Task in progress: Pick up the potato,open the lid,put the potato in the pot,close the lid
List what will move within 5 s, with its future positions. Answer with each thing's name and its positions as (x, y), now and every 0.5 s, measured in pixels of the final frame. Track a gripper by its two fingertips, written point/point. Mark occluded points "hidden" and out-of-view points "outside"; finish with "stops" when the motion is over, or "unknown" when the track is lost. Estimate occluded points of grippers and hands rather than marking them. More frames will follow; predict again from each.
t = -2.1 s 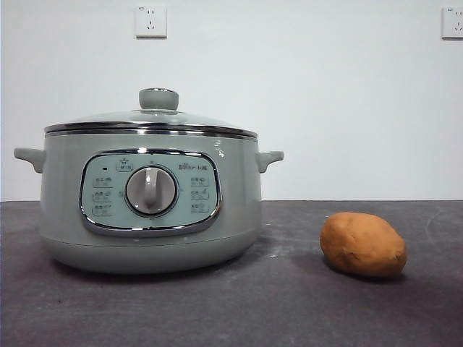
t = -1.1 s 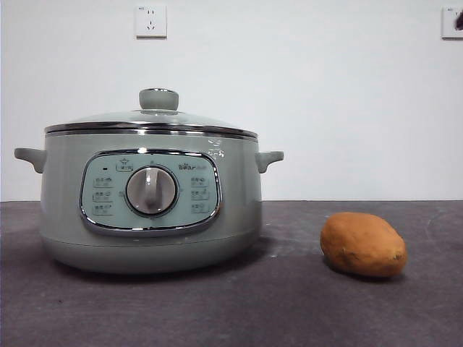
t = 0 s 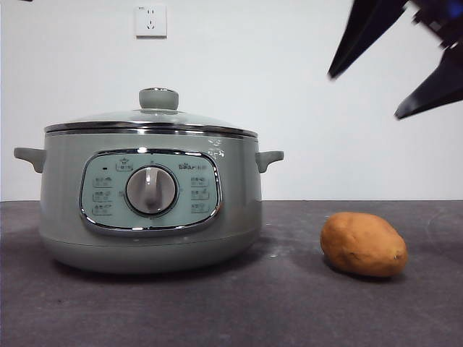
orange-brown potato: (363, 244) (363, 244) (377, 205) (397, 140) (406, 127) (398, 116) (356, 53) (210, 24) hidden hidden hidden
glass pot lid with knob: (151, 118) (151, 118) (151, 118) (151, 118) (151, 118) (147, 103) (124, 24) hidden hidden hidden hidden
left gripper: outside outside outside (118, 56)/(165, 34) (138, 106)/(185, 98) (143, 101)/(178, 99) outside outside outside outside outside
right gripper: (331, 77)/(397, 116) (320, 214)/(397, 222) (333, 212)/(410, 209) (352, 144)/(427, 137) (359, 133)/(437, 125) (352, 120)/(430, 115) (315, 52)/(393, 57) (176, 15)/(239, 34) (139, 164)/(191, 170) (138, 183)/(197, 187) (140, 137)/(197, 146)

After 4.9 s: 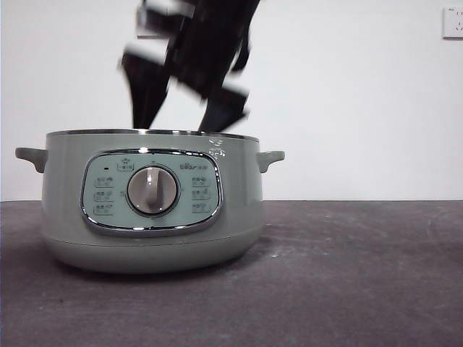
glass pot lid with knob: hidden (100, 22) (139, 71) (154, 102) (157, 118) stops
left gripper: outside outside (137, 47)/(172, 47) (148, 84)/(182, 83) (150, 101)/(184, 100) (146, 103)/(184, 102) (132, 46)/(177, 33) outside outside outside outside

